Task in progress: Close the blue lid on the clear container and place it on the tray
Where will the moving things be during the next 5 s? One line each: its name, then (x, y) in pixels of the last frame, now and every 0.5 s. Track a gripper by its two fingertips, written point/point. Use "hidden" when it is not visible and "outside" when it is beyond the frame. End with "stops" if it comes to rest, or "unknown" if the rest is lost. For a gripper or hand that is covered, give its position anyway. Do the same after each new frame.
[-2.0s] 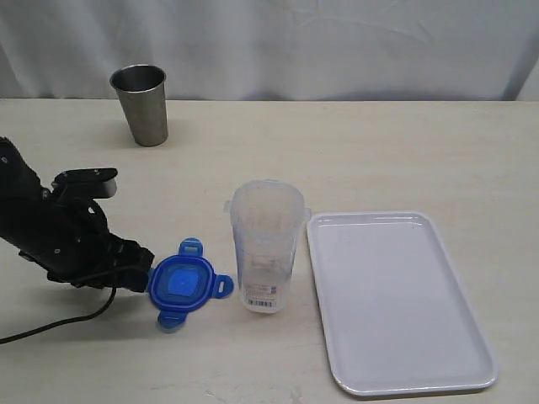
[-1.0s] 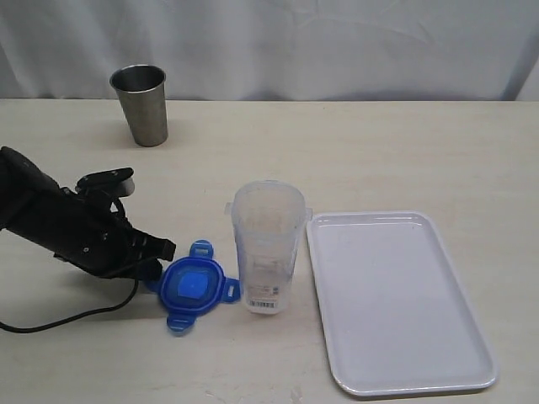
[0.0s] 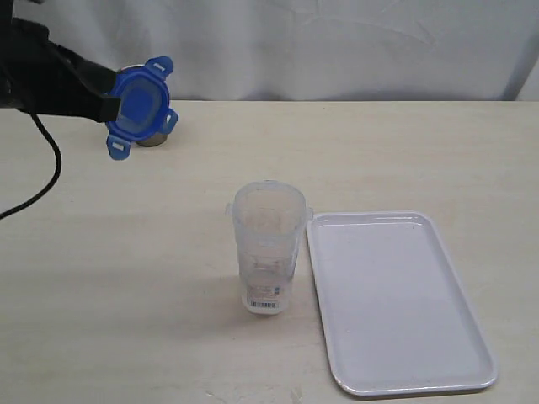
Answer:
blue lid: (139, 105) (219, 82) (285, 95) (295, 80) hidden (286, 80) (302, 95) (277, 123) (272, 148) (275, 131) (274, 147)
robot's left gripper: (112, 76)/(113, 77) (199, 46)/(201, 48) (276, 71)/(276, 74) (277, 24)/(278, 28) (216, 17)/(217, 20) (296, 79)/(297, 82) (290, 21)/(290, 24) (281, 98)/(281, 101) (277, 129)/(277, 132) (267, 118)/(268, 120) (270, 132)/(271, 135)

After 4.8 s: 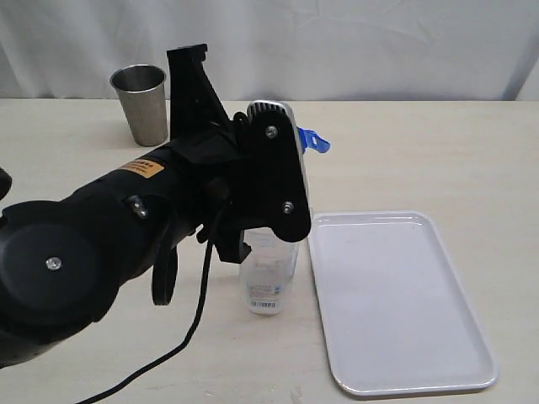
blue lid: (275, 140) (271, 158) (271, 162) (274, 159) (275, 160) (276, 163) (278, 172) (275, 177) (285, 187) (273, 185) (253, 199)
robot's left gripper: (268, 126)/(269, 129) (265, 148)/(265, 151) (268, 152)/(268, 155) (273, 150)/(274, 153) (278, 152)/(279, 155) (271, 155)/(272, 158) (275, 169)/(276, 172) (274, 187)/(274, 190) (288, 206)/(288, 209) (276, 205)/(277, 208) (261, 237)/(262, 239)

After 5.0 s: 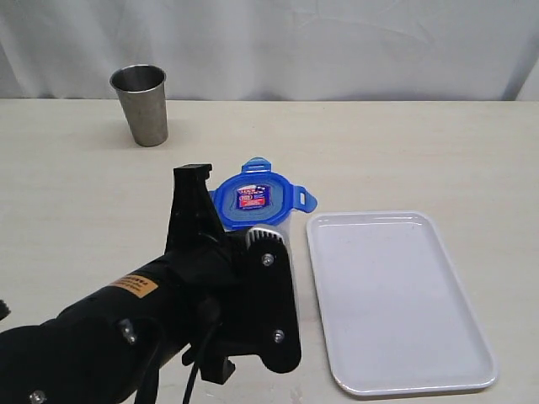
blue lid: (253, 199) (259, 201) (264, 202) (269, 202) stops
robot's left gripper: (261, 237)/(262, 239) (267, 240)/(267, 243) (268, 242)/(268, 244) (266, 222)/(271, 264) (264, 217)/(270, 271) (253, 206)/(268, 265) (200, 228)/(235, 271) (202, 288)/(222, 341) (156, 225)/(187, 269) (52, 125)/(79, 140) (64, 73)/(91, 95)
robot's right gripper: outside outside outside outside outside outside outside (482, 92)/(507, 95) (452, 72)/(484, 80) outside/(453, 3) outside

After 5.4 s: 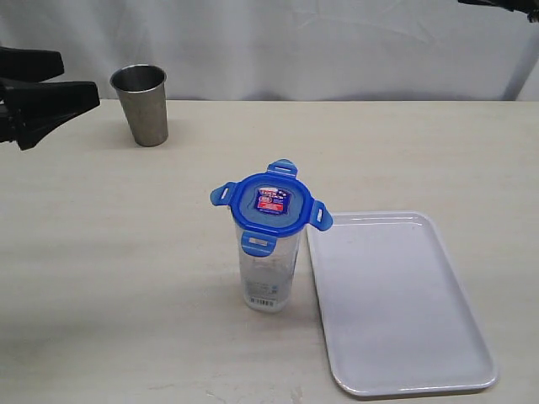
robot's left gripper: (65, 63)/(100, 94) (66, 62)/(101, 94) (156, 173)/(161, 231) (198, 229)/(189, 285) (219, 213)/(207, 264) (242, 234)/(226, 289) (256, 236)/(244, 289) (271, 243)/(259, 297) (273, 238)/(262, 292) (276, 232)/(268, 285) (279, 224)/(274, 275)
robot's right gripper: outside outside (412, 64)/(439, 72) (419, 105)/(446, 113) (428, 169)/(431, 170) (386, 232)/(388, 234) (336, 243)/(338, 245) (325, 251)/(327, 252) (312, 251)/(314, 253) (312, 251)/(314, 253) (310, 239)/(312, 240)

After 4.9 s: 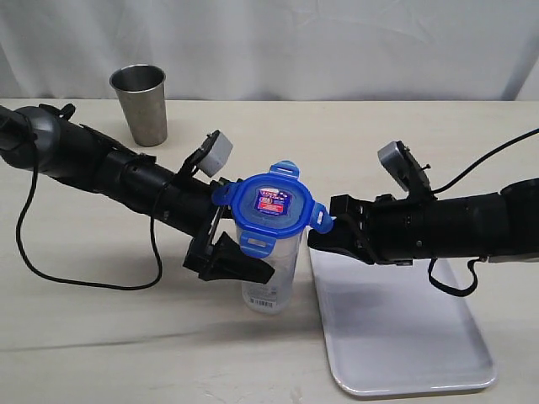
blue lid: (272, 205) (272, 205) (272, 205) (272, 205) (272, 205) (272, 205) (275, 204) (278, 193) (278, 172) (276, 147) (276, 147)
clear plastic container: (269, 250) (269, 250) (269, 250) (269, 250) (269, 250) (269, 250) (271, 250) (273, 243) (273, 219) (273, 193) (273, 193)
robot's left gripper: (279, 225)/(273, 276) (278, 227)/(272, 278) (276, 230)/(269, 283) (276, 231)/(269, 283) (277, 228)/(271, 280) (285, 236)/(277, 290) (288, 240)/(282, 296) (285, 244)/(283, 284) (277, 204)/(288, 238) (271, 193)/(286, 226) (271, 193)/(285, 226)
robot's right gripper: (310, 239)/(312, 240) (310, 239)/(312, 240) (310, 239)/(312, 240) (327, 245)/(329, 246) (326, 242)/(328, 243) (326, 242)/(328, 243) (326, 242)/(328, 243) (326, 247)/(328, 248) (378, 180)/(382, 181) (361, 105)/(387, 107) (291, 135)/(317, 136)

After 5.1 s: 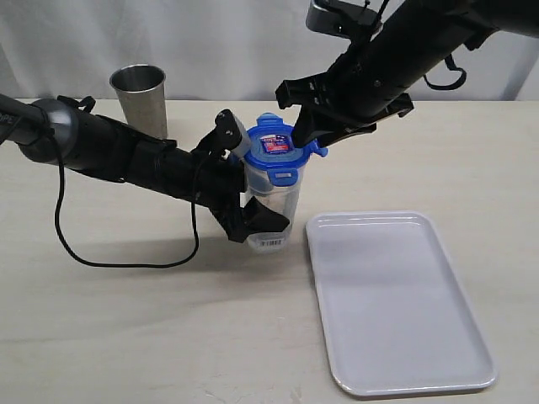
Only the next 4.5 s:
blue lid: (276, 147) (252, 139) (248, 138) (269, 156) (271, 157) (263, 157) (260, 154) (261, 152) (257, 149) (253, 144)
clear plastic container: (273, 193) (252, 183) (248, 181) (278, 195) (279, 196) (269, 198) (264, 196) (263, 196) (258, 191) (254, 187)
robot's left gripper: (271, 193)/(285, 226) (259, 187)/(273, 219) (255, 186)/(269, 218) (273, 201)/(283, 235) (272, 204)/(281, 239) (257, 203)/(264, 238) (254, 204)/(260, 239) (254, 205)/(260, 239) (252, 202)/(259, 236) (248, 196)/(256, 229)
robot's right gripper: (292, 140)/(317, 141) (256, 156)/(277, 162) (254, 147)/(271, 157) (277, 112)/(296, 114) (276, 133)/(290, 127) (303, 151)/(309, 134) (276, 180)/(275, 149) (283, 188)/(281, 159) (280, 193)/(278, 165) (273, 189)/(272, 159)

